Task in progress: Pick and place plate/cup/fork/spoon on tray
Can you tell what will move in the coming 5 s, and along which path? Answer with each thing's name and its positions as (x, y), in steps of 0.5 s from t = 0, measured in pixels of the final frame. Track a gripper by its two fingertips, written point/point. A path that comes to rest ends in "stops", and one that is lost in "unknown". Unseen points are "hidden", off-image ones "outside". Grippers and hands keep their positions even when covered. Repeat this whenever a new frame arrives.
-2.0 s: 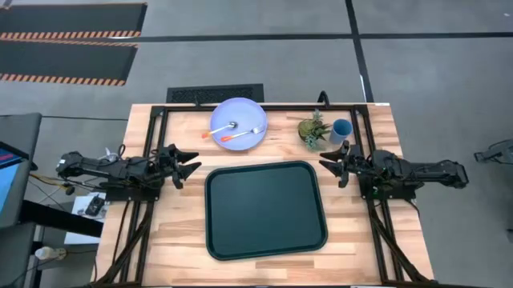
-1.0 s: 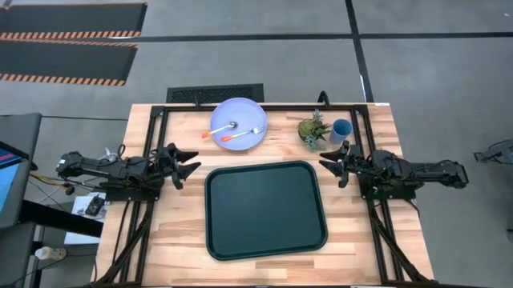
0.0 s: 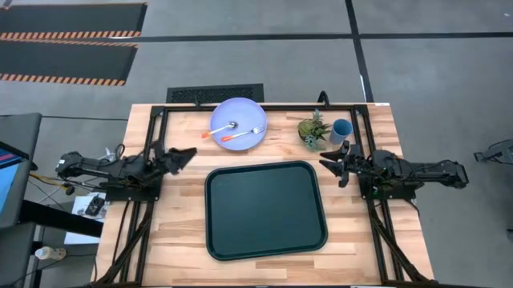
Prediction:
orange-handled spoon: (220, 130) (220, 130) (220, 130) (220, 130) (220, 130) (220, 130) (220, 130) (220, 130) (223, 132) (250, 131) (270, 136)
robot's left gripper: (196, 148)/(196, 151) (190, 132)/(186, 132) (213, 117)/(223, 121) (227, 101)/(236, 107) (227, 114)/(235, 122) (219, 120)/(226, 129) (216, 124)/(222, 131) (218, 125)/(219, 127) (222, 129)/(222, 129) (254, 126)/(254, 126) (273, 136)/(273, 136)
robot's right gripper: (320, 161)/(320, 154) (322, 155)/(322, 151) (324, 148)/(324, 145) (326, 145)/(327, 141) (326, 144)/(327, 140) (326, 144)/(327, 140) (325, 145)/(326, 141) (325, 145)/(326, 141) (325, 145)/(326, 141) (326, 144)/(327, 140) (322, 139)/(322, 136)

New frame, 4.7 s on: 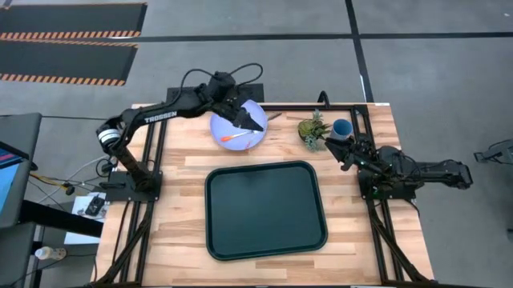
orange-handled spoon: (262, 130) (276, 139) (278, 142) (276, 142) (279, 138) (272, 153) (251, 175) (231, 196) (220, 213) (223, 219) (222, 222)
robot's left gripper: (263, 130)/(263, 130) (276, 138)/(276, 138) (278, 140)/(278, 140) (277, 140)/(277, 140) (281, 133)/(281, 133) (272, 155)/(272, 155) (251, 183)/(251, 183) (226, 206)/(226, 206) (221, 212)/(221, 212) (222, 218)/(222, 218) (223, 222)/(223, 222)
robot's right gripper: (325, 142)/(326, 138) (320, 132)/(321, 127) (297, 122)/(299, 112) (294, 134)/(294, 122) (293, 133)/(293, 121) (301, 146)/(302, 139) (309, 142)/(310, 135) stops

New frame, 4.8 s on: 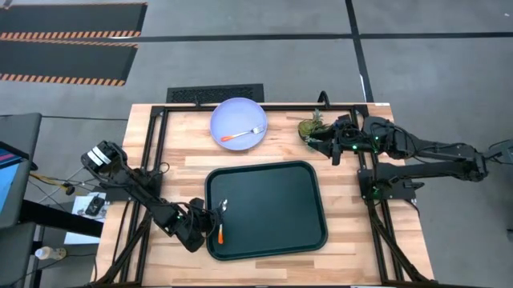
robot's left gripper: (222, 220)/(222, 220) (224, 223)/(224, 223) (222, 223)/(227, 220) (219, 224)/(225, 221) (221, 157)/(224, 157) (235, 129)/(241, 133) (245, 121)/(250, 129) (242, 127)/(247, 135) (239, 129)/(241, 132) (239, 133)/(239, 133) (236, 138)/(236, 138)

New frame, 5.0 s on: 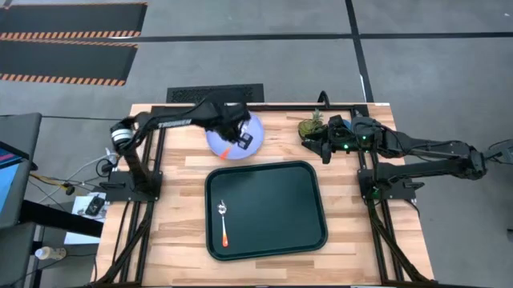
orange-handled fork: (235, 140) (237, 181) (238, 214) (239, 221) stops
robot's left gripper: (236, 138)/(236, 138) (237, 178)/(237, 178) (239, 209)/(239, 209) (239, 216)/(239, 216) (236, 217)/(236, 217) (237, 217)/(237, 217) (238, 218)/(238, 218) (239, 218)/(239, 218) (237, 219)/(237, 219) stops

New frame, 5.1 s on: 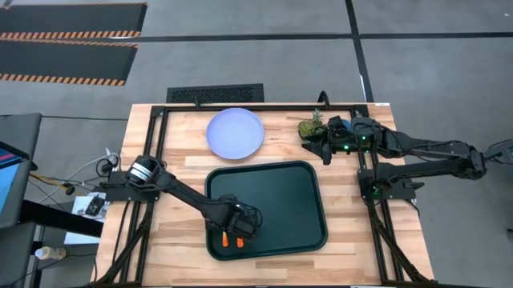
lavender plate: (235, 134) (235, 134) (235, 134) (235, 134) (239, 133) (243, 132) (247, 131) (271, 159) (290, 195) (288, 211) (288, 215)
robot's left gripper: (234, 219)/(239, 218) (237, 210)/(243, 210) (209, 130)/(216, 131) (207, 109)/(213, 110) (209, 115)/(214, 117) (214, 126)/(215, 126) (221, 121)/(221, 121) (241, 143)/(241, 143) (264, 176)/(264, 176) (264, 193)/(264, 193) (263, 198)/(263, 198)
robot's right gripper: (302, 145)/(305, 138) (302, 144)/(305, 138) (302, 139)/(306, 133) (302, 138)/(306, 132) (303, 133)/(308, 128) (304, 132)/(309, 127) (307, 130)/(312, 125) (318, 127)/(321, 122) (317, 132)/(319, 127) (316, 135)/(318, 130) (316, 136)/(318, 131)

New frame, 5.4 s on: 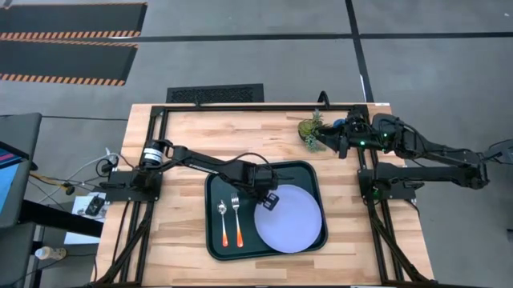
blue cup: (341, 131) (341, 131) (341, 131) (340, 131) (339, 131) (337, 130) (338, 128) (339, 126) (328, 141) (318, 155) (307, 170)
robot's left gripper: (263, 199)/(263, 200) (261, 197)/(267, 201) (261, 189)/(269, 194) (260, 176)/(268, 180) (260, 167)/(267, 172) (260, 163)/(266, 168) (260, 163)/(266, 168) (260, 162)/(267, 167) (259, 158)/(266, 163) stops
robot's right gripper: (316, 136)/(318, 131) (316, 136)/(319, 130) (329, 129)/(339, 130) (341, 125)/(353, 127) (339, 129)/(351, 131) (337, 129)/(348, 130) (338, 131)/(339, 132) (344, 127)/(344, 127) (323, 148)/(323, 148) (314, 164)/(315, 164) (312, 166)/(314, 165)

